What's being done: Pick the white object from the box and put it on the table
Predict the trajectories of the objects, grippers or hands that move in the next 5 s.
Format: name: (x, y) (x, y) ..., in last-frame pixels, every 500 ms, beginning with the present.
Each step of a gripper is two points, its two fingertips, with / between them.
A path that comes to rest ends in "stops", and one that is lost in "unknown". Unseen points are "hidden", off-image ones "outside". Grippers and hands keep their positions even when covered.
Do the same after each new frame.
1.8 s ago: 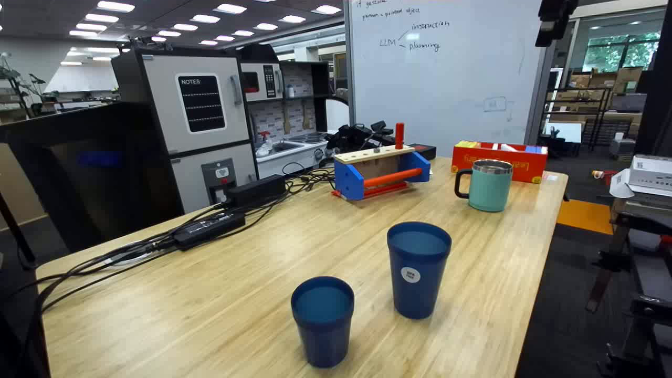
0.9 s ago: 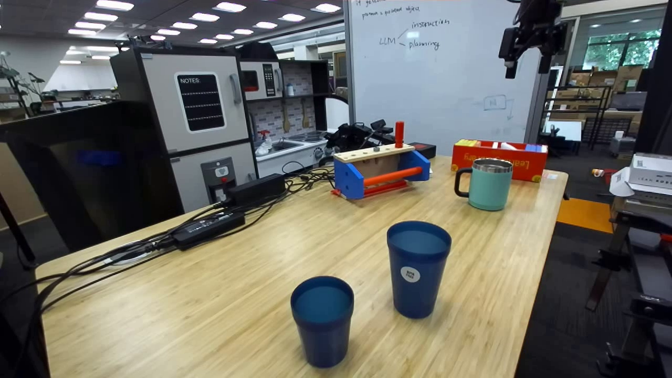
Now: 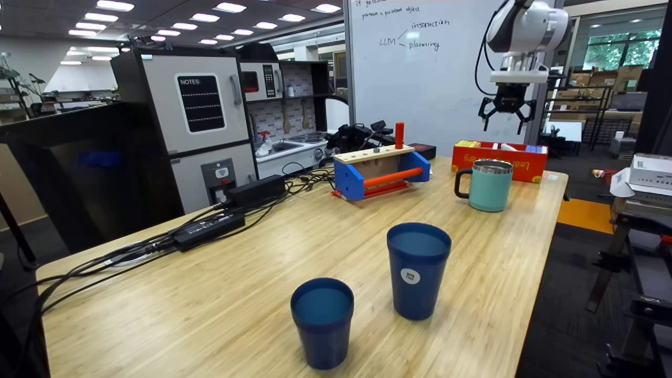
gripper: (518, 134)/(487, 131) (506, 147)/(481, 141) (487, 150)/(477, 144) (478, 141)/(478, 141) (483, 112)/(483, 112) (518, 116)/(507, 114) (536, 125)/(508, 121) (540, 134)/(507, 130) (539, 134)/(506, 130) (529, 128)/(498, 123) (527, 135)/(497, 131)

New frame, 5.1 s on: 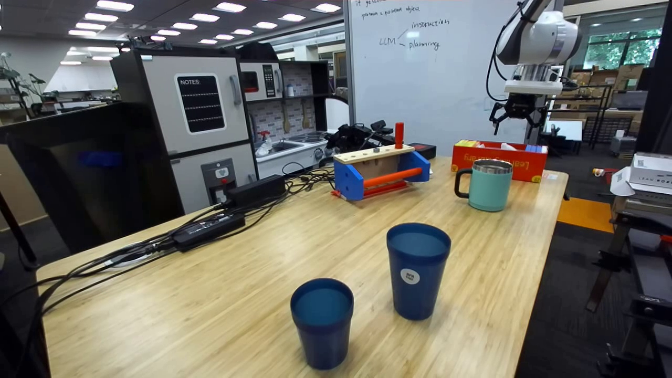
small white and blue carton: (508, 160) (508, 160) (508, 160) (508, 160) (508, 160) (509, 157) (510, 153) (519, 123) (524, 100) (526, 108) (521, 145)
gripper: (527, 138)/(497, 135) (524, 146)/(496, 143) (522, 144)/(494, 142) (522, 142)/(493, 140) (513, 145)/(494, 143) (515, 153)/(505, 152) (512, 153)/(507, 153) (522, 118)/(517, 117) (526, 96)/(521, 95) (525, 103)/(520, 102) (515, 140)/(510, 140)

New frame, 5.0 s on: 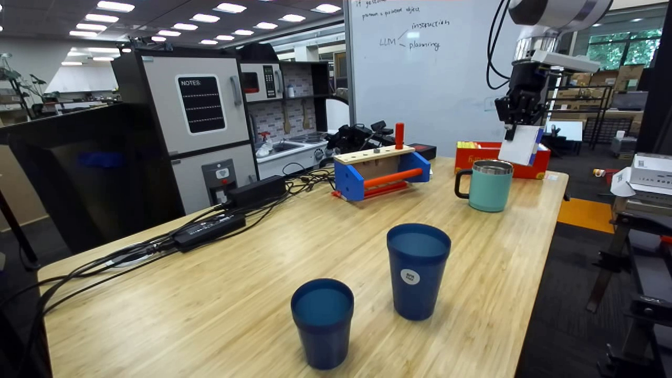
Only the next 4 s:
small white and blue carton: (521, 145) (520, 144) (513, 145) (515, 160) (518, 164) (522, 168) (520, 172) stops
gripper: (515, 140)/(510, 140) (515, 138)/(510, 137) (508, 135)/(504, 134) (511, 154)/(507, 155) (514, 157)/(509, 157) (517, 159)/(513, 159) (525, 156)/(507, 158) (536, 150)/(506, 153) (553, 118)/(519, 121)

